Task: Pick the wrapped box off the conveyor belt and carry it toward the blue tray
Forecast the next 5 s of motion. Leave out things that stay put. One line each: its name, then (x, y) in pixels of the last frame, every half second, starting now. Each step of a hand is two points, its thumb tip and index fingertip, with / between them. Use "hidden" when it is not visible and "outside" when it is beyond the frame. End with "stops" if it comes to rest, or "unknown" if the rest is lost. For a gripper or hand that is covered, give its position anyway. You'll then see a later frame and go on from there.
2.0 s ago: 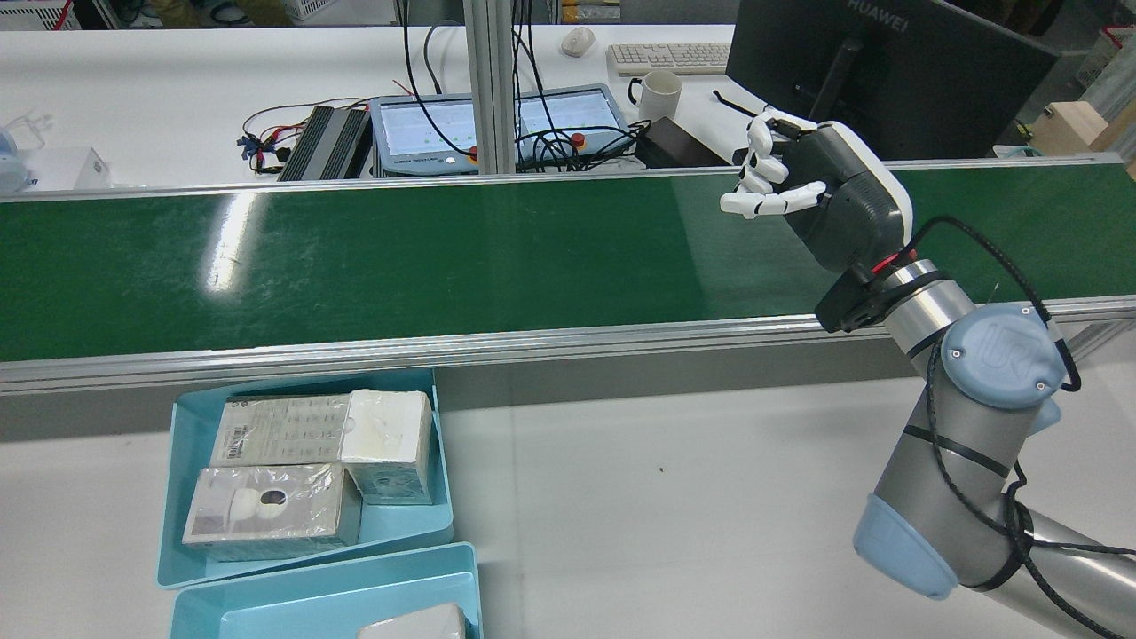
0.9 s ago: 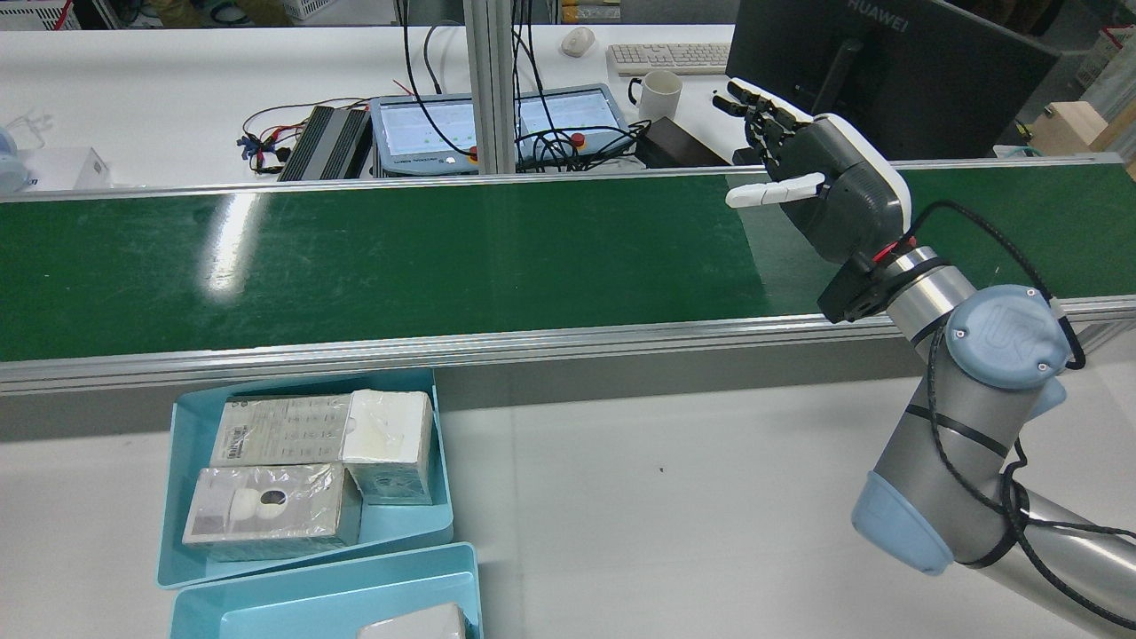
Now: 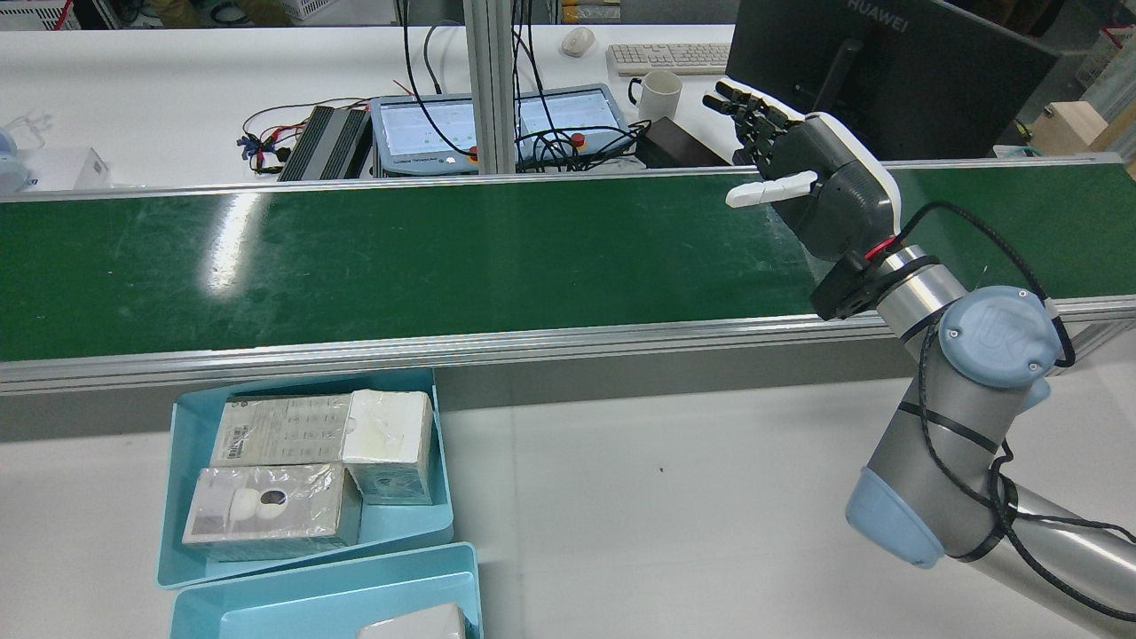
plastic-wrapped white box: hidden hidden hidden (4, 259) (9, 257) (23, 250) (39, 239) (56, 229) (81, 226) (110, 223) (147, 221)
five-fingered robot hand: (728, 199)/(717, 85) (716, 202)/(705, 92) (705, 201)/(697, 90) (699, 201)/(691, 88) (696, 205)/(685, 94) (691, 209)/(678, 99) (686, 208)/(673, 97) stops

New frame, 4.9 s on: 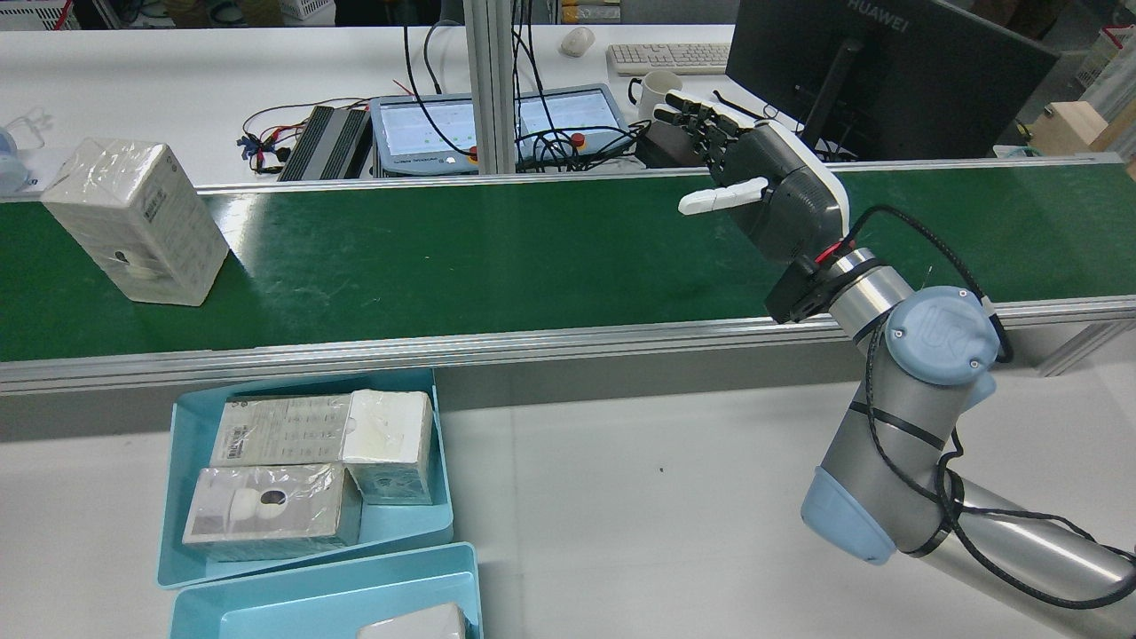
plastic-wrapped white box: (137, 222) (175, 218) (209, 218) (247, 217) (283, 215) (319, 213) (353, 211) (388, 209) (423, 208) (457, 206) (490, 205)
five-fingered robot hand: (680, 206)/(666, 94) (682, 204)/(667, 92) (682, 204)/(667, 94) (680, 209)/(667, 101) (666, 213)/(659, 105) (652, 216)/(650, 108) (629, 218)/(631, 110) (604, 219)/(611, 112) (577, 219)/(588, 113) (531, 229)/(544, 123) (508, 245)/(522, 136)

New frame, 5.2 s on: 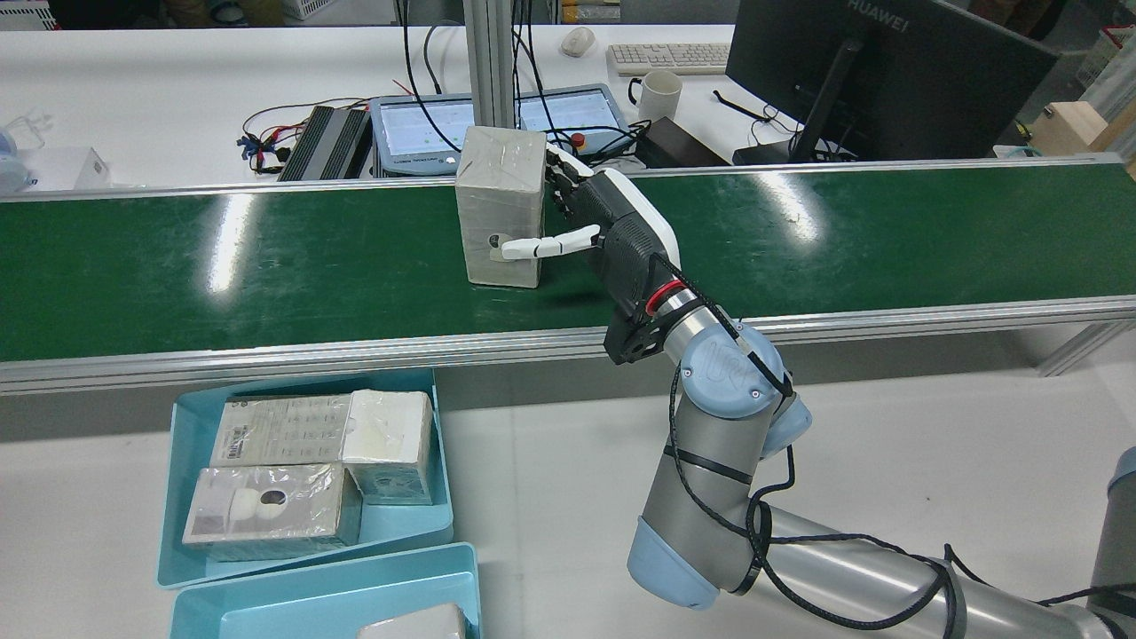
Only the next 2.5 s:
plastic-wrapped white box: (502, 204) (515, 209) (532, 192) (453, 257) (370, 325) (316, 369)
five-fingered robot hand: (502, 250)/(517, 140) (504, 250)/(511, 152) (518, 231)/(534, 132) (437, 298)/(453, 190) (353, 366)/(369, 250) (298, 412)/(314, 289)

